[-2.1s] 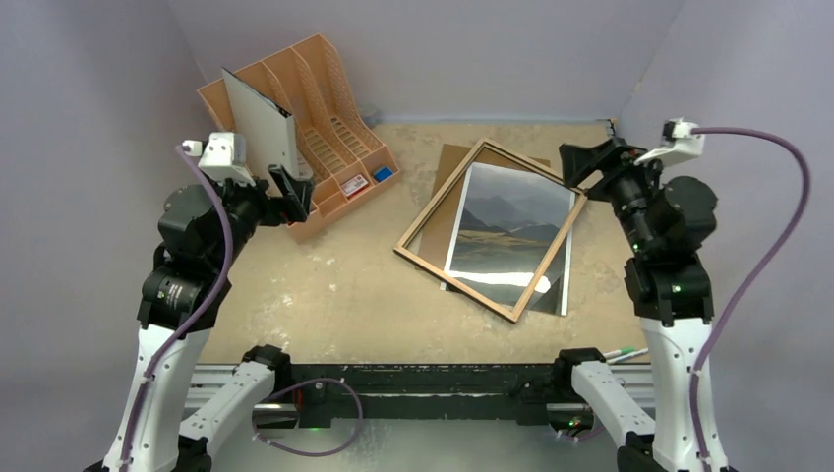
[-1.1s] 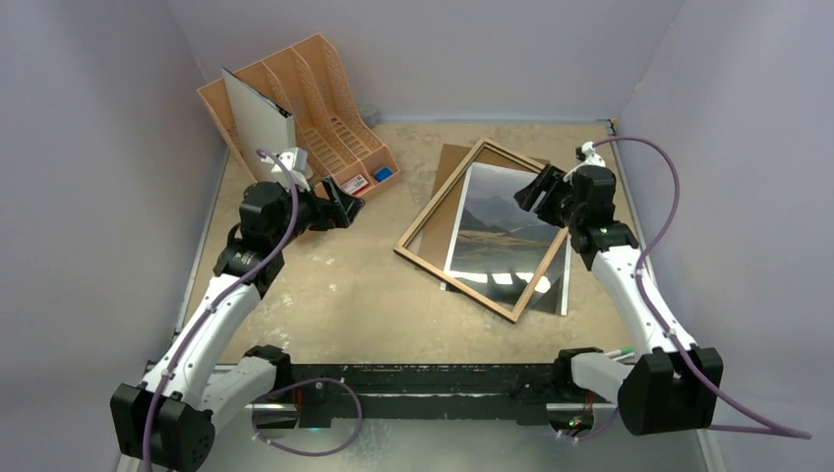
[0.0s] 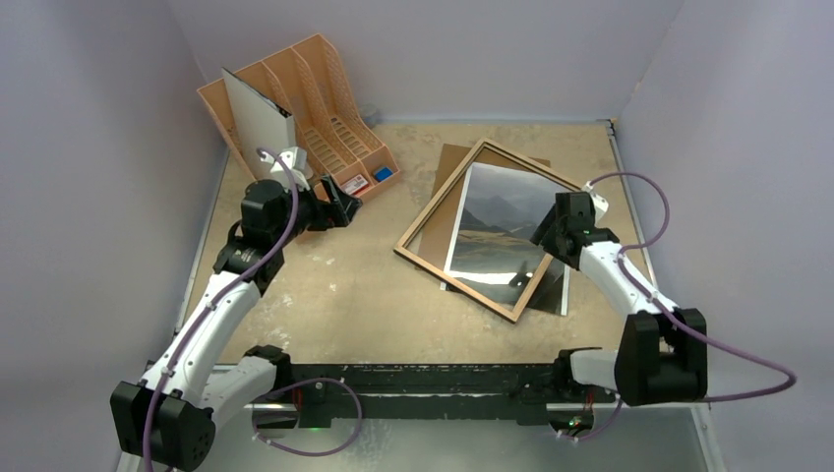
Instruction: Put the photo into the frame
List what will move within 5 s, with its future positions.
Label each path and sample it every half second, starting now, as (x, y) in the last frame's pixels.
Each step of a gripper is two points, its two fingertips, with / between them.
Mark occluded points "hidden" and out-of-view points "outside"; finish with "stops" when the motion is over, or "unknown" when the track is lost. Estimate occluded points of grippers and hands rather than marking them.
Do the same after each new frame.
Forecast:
wooden picture frame: (495, 226) (494, 225) (487, 225) (452, 243) (444, 250) stops
robot's left gripper: (329, 203)/(360, 201) (330, 206)/(360, 204) (330, 209)/(361, 206) (331, 211)/(361, 207) (333, 224)/(362, 218) (340, 228)/(367, 219) (345, 237)/(371, 228) (342, 237)/(369, 228) (342, 240)/(368, 230) stops
robot's right gripper: (540, 240)/(561, 254) (539, 254)/(552, 261) (542, 254)/(546, 256) (514, 257)/(519, 258) (499, 266)/(510, 269) (537, 235)/(560, 252) (582, 231)/(602, 255) (570, 230)/(586, 252) (555, 231)/(566, 246) (554, 231)/(562, 243) (557, 223)/(563, 233)

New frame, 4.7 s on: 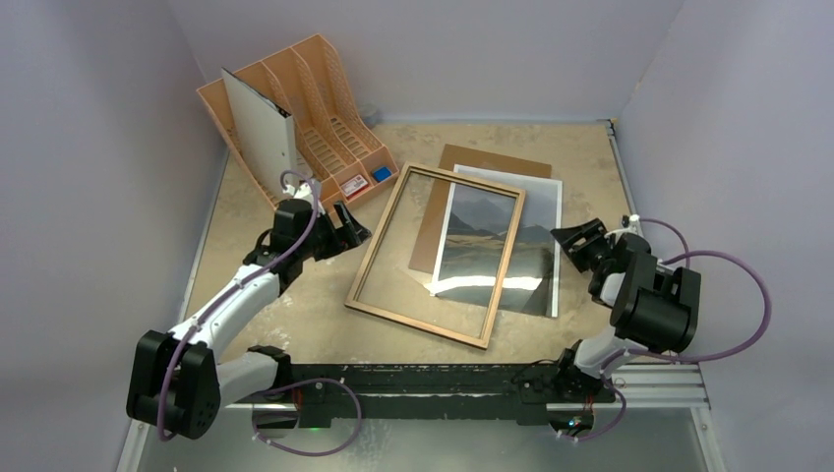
clear plastic sheet: (483, 244) (483, 244) (481, 244) (477, 244) (476, 244) (492, 240) (528, 233) (557, 224) (582, 215) (536, 202) (490, 228)
robot's left gripper: (343, 243)/(369, 233) (344, 246)/(370, 235) (344, 254)/(369, 242) (345, 265)/(370, 253) (348, 263)/(370, 253) (347, 262)/(372, 250) (346, 255)/(372, 242) (342, 261)/(368, 247) (344, 262)/(368, 249) (362, 266)/(377, 258) (373, 271)/(386, 262)
robot's right gripper: (554, 229)/(563, 243) (556, 221)/(561, 228) (550, 221)/(555, 228) (535, 229)/(542, 238) (532, 233)/(533, 234) (555, 221)/(555, 221) (603, 184)/(603, 184) (633, 145)/(633, 145) (615, 132)/(615, 132) (556, 126)/(556, 126) (511, 161)/(511, 161)

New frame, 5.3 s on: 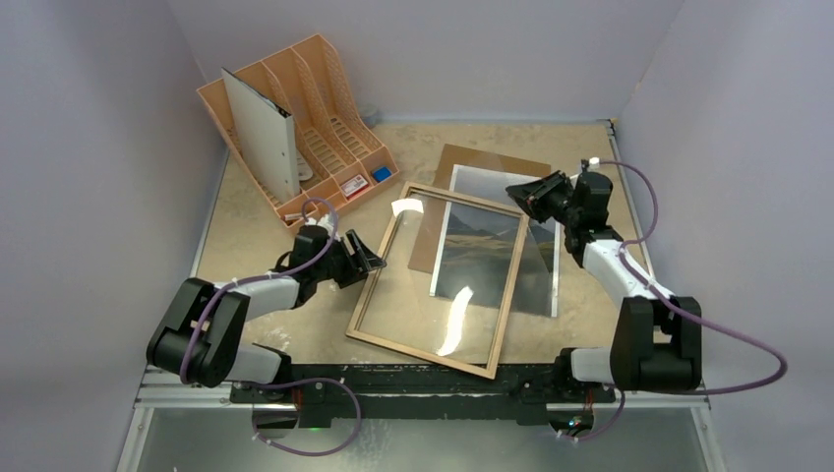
clear plastic sheet: (467, 256) (455, 254) (452, 263) (457, 260) (478, 232) (473, 233) (464, 237) (459, 242) (451, 255) stops
robot's left gripper: (368, 273)/(384, 262) (369, 271)/(386, 261) (369, 271)/(386, 261) (371, 272)/(386, 263) (374, 269)/(389, 264) (383, 264)/(389, 263) (378, 265)/(393, 262) (355, 251)/(376, 244) (332, 258)/(354, 248) (354, 260)/(376, 252) (359, 264)/(381, 258)
robot's right gripper: (507, 189)/(508, 192) (491, 213)/(503, 223) (492, 242)/(497, 243) (497, 235)/(497, 235) (508, 188)/(508, 188) (506, 196)/(506, 196) (499, 197)/(499, 197) (490, 204)/(490, 204) (480, 224)/(480, 224) (494, 225)/(494, 225) (495, 231)/(495, 231)

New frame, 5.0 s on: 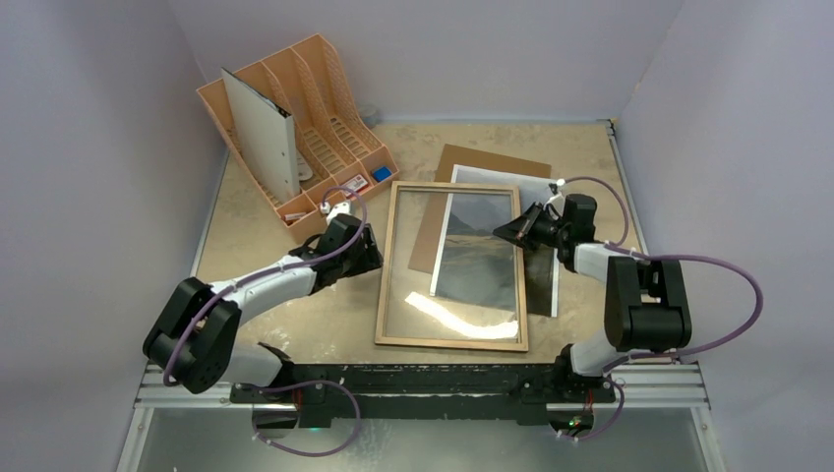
clear plastic sheet: (453, 261) (454, 260) (454, 257) (453, 256) (453, 255) (452, 251) (452, 246) (448, 237) (449, 248) (448, 260) (448, 264)
robot's left gripper: (359, 265)/(381, 258) (363, 268)/(386, 263) (369, 267)/(387, 263) (374, 266)/(386, 263) (374, 266)/(386, 263) (372, 265)/(384, 262) (372, 264)/(383, 262) (348, 254)/(359, 250) (337, 254)/(351, 248) (351, 259)/(365, 254) (360, 262)/(375, 257)
robot's right gripper: (494, 231)/(494, 231) (498, 234)/(498, 234) (498, 225)/(498, 225) (494, 224)/(494, 224) (494, 219)/(494, 219) (494, 221)/(494, 221) (493, 219)/(493, 219) (490, 210)/(490, 210) (488, 212)/(488, 214) (483, 225)/(489, 238) (485, 236)/(487, 238)

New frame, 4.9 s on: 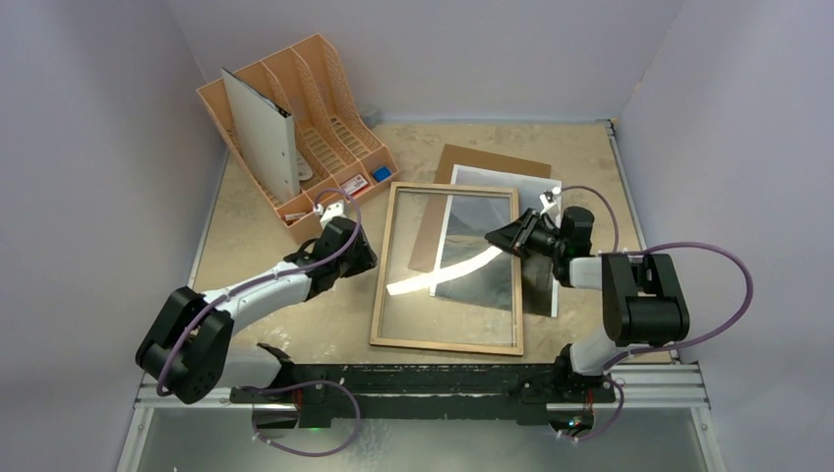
robot's left gripper: (360, 261)/(375, 256) (367, 264)/(382, 260) (372, 267)/(387, 264) (377, 263)/(385, 262) (377, 263)/(385, 261) (370, 266)/(387, 263) (367, 265)/(390, 261) (366, 253)/(390, 249) (381, 241)/(403, 238) (367, 241)/(391, 236) (363, 240)/(386, 235)
robot's right gripper: (485, 235)/(487, 237) (484, 242)/(485, 244) (483, 244)/(484, 246) (481, 244)/(485, 249) (493, 232)/(507, 242) (539, 228)/(554, 242) (552, 257)/(567, 274) (554, 278)/(566, 297) (549, 284)/(559, 303) (552, 290)/(562, 310) (536, 278)/(545, 296)

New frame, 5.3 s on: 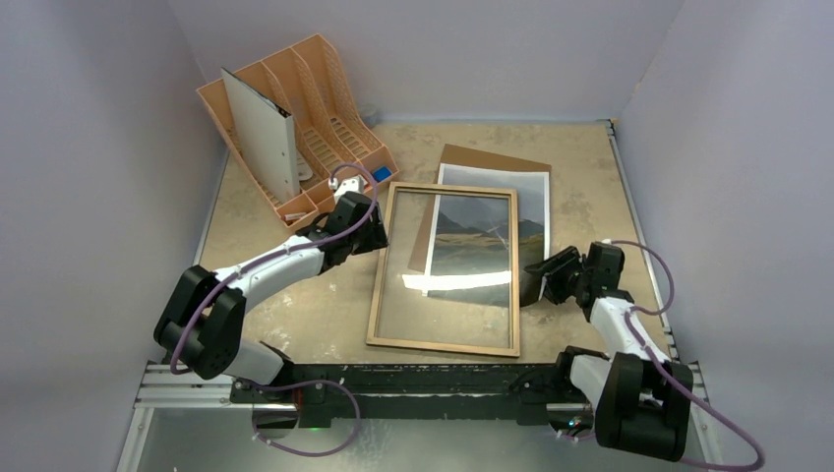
landscape photo: (489, 235) (499, 230) (553, 200) (579, 196) (524, 227) (476, 257) (465, 263) (463, 263) stops
robot's left gripper: (360, 241)/(384, 236) (356, 243)/(380, 237) (351, 248)/(378, 242) (351, 271)/(372, 266) (368, 274)/(381, 270) (369, 271)/(382, 267) (365, 269)/(378, 265) (363, 269)/(377, 265) (359, 268)/(374, 264) (362, 263)/(383, 258) (373, 269)/(395, 263)
robot's right gripper: (527, 268)/(534, 282) (545, 260)/(545, 260) (594, 195)/(594, 195) (583, 166)/(583, 166) (484, 204)/(484, 204) (427, 253)/(427, 253) (412, 273)/(412, 273) (419, 276)/(419, 276) (401, 274)/(422, 268) (439, 231)/(464, 234) (500, 238)/(527, 252)

